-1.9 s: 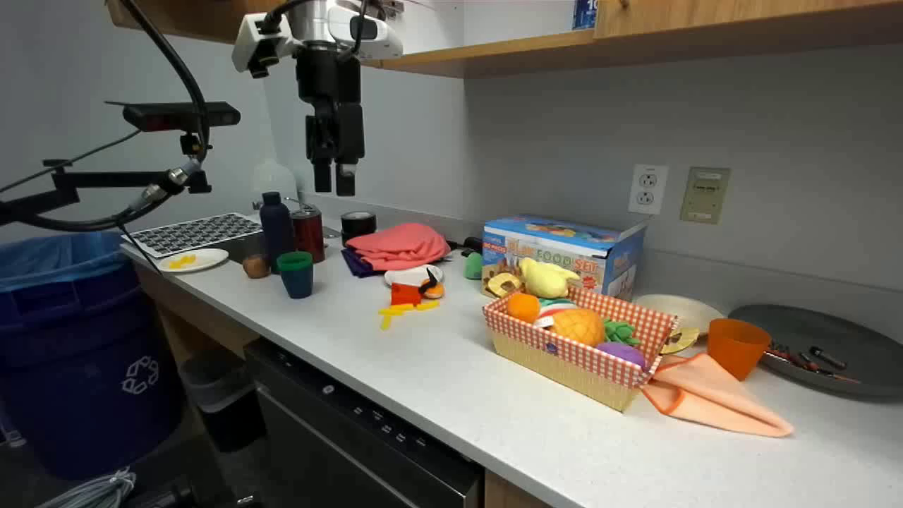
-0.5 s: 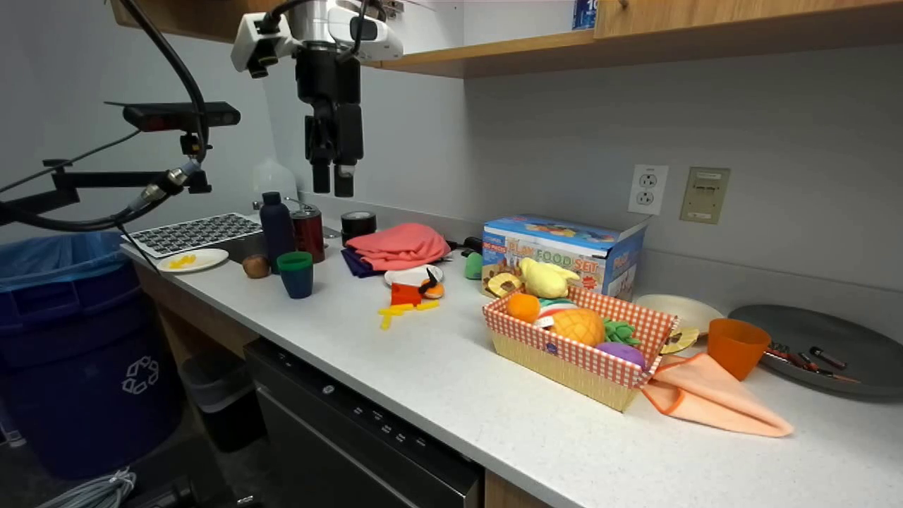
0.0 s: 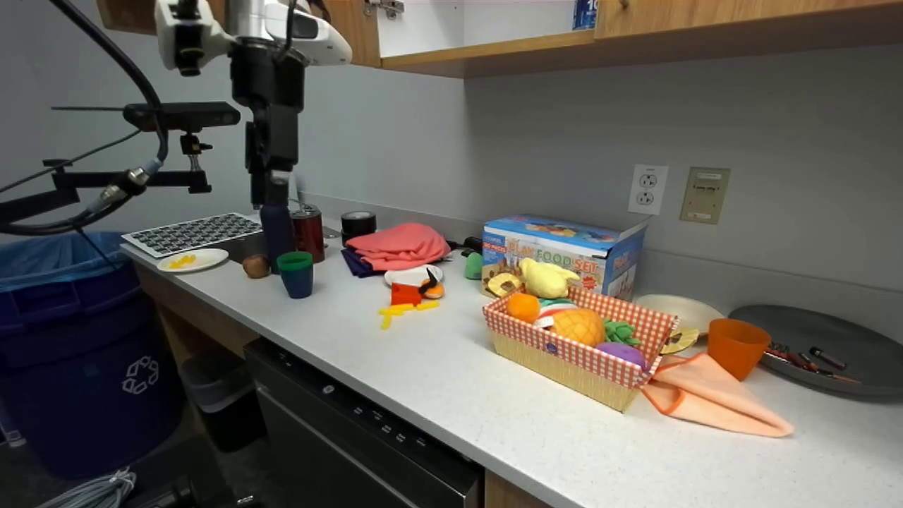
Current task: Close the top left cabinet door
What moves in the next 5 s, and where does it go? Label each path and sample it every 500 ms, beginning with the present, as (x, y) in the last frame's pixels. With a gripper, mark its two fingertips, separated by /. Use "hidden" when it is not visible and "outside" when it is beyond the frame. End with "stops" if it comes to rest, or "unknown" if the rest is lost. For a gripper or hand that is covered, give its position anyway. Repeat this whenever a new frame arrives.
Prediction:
gripper: (281, 211)/(265, 207) (188, 213)/(187, 213) (134, 200)/(140, 202) (145, 194)/(157, 196) (177, 187)/(186, 188) (176, 185)/(186, 188) (190, 181)/(198, 184) (191, 181)/(198, 184) (204, 182)/(208, 183) (195, 187)/(195, 187) (192, 186)/(193, 187)

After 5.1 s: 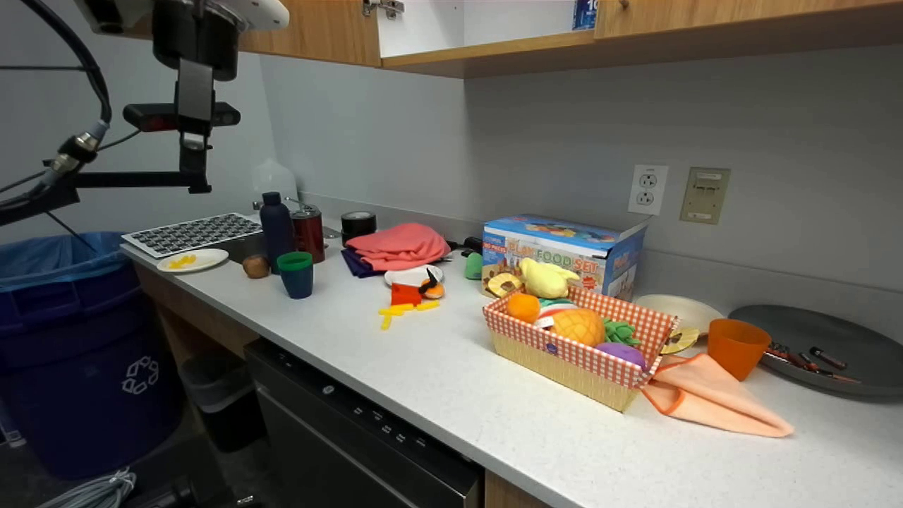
wooden cabinet door: (240, 23) (240, 23) (240, 23) (240, 23) (242, 23) (243, 23) (249, 23) (268, 23) (295, 23) (314, 23) (328, 23)
gripper: (193, 178)/(193, 179) (148, 123)/(149, 126) (89, 121)/(62, 128) (51, 87)/(20, 101) (57, 33)/(36, 47) outside/(56, 6) (140, 5)/(117, 19) outside/(151, 4) outside outside outside

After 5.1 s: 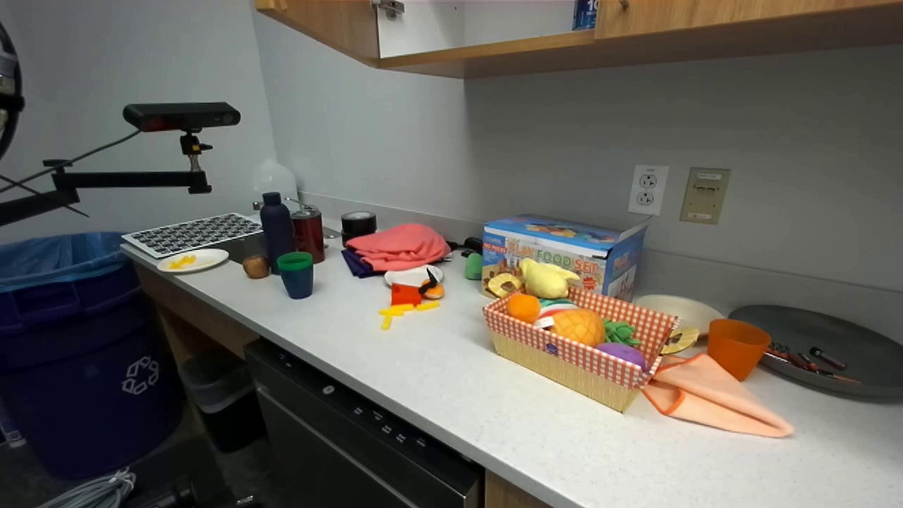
wooden cabinet door: (332, 23) (362, 24) (380, 25) (403, 25) (427, 25) (450, 25) (470, 27) stops

